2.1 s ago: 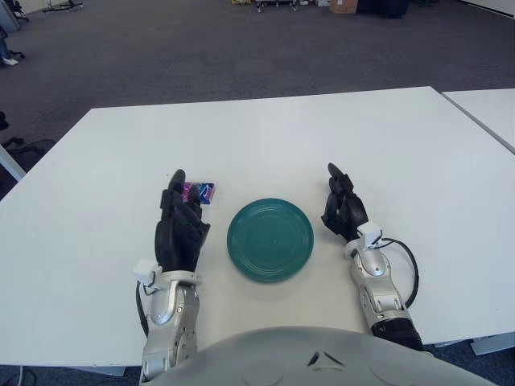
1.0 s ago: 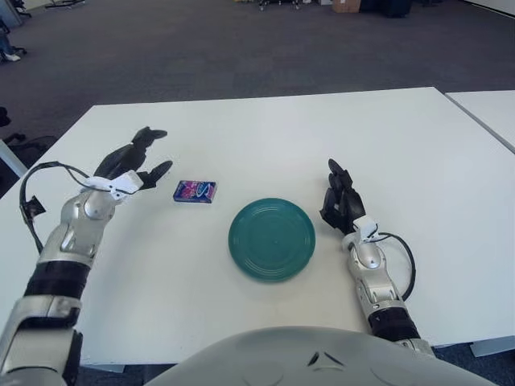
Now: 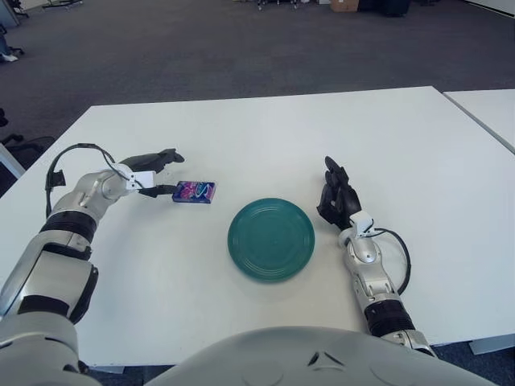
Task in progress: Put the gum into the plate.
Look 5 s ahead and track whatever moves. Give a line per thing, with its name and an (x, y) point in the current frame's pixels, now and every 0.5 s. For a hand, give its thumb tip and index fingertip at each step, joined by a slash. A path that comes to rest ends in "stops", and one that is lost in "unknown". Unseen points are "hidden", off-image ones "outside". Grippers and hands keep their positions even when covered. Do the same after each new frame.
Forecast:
blue and pink gum pack: (194, 192) (194, 192) (194, 192) (196, 192) (197, 191) (194, 187) (188, 185) (177, 177) (166, 153) (195, 154) (227, 175)
left robot hand: (177, 189)/(183, 160) (187, 196)/(196, 169) (202, 201)/(207, 176) (207, 202)/(211, 175) (210, 203)/(212, 175) (207, 199)/(210, 175) (197, 199)/(206, 176) (183, 191)/(196, 169) (175, 168)/(190, 144) (201, 171)/(221, 147) (229, 192)/(254, 173)

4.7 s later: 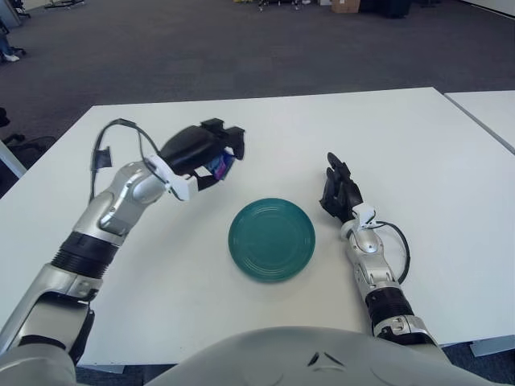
blue and pink gum pack: (213, 162) (237, 184) (261, 207) (263, 215) (265, 223) (267, 229) stops
round green plate: (270, 240) (271, 239) (271, 239) (273, 234) (275, 229) stops
left robot hand: (216, 179)/(240, 157) (238, 200)/(263, 183) (259, 220)/(286, 210) (263, 230)/(288, 218) (266, 239)/(290, 225) (263, 246)/(293, 221) (257, 241)/(296, 202) (247, 165)/(252, 140) (223, 138)/(211, 123) (198, 183)/(187, 159) (201, 206)/(188, 167)

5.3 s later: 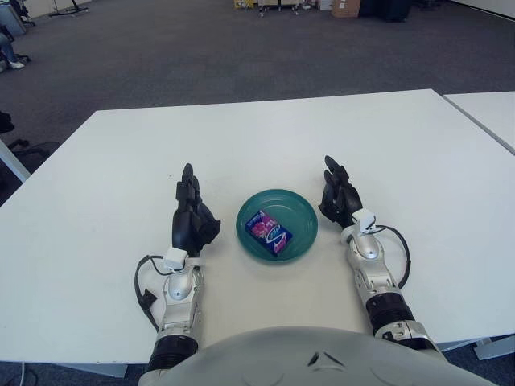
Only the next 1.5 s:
left robot hand: (200, 203)/(189, 165) (201, 192)/(193, 164) (202, 181)/(197, 163) (203, 173)/(200, 162)

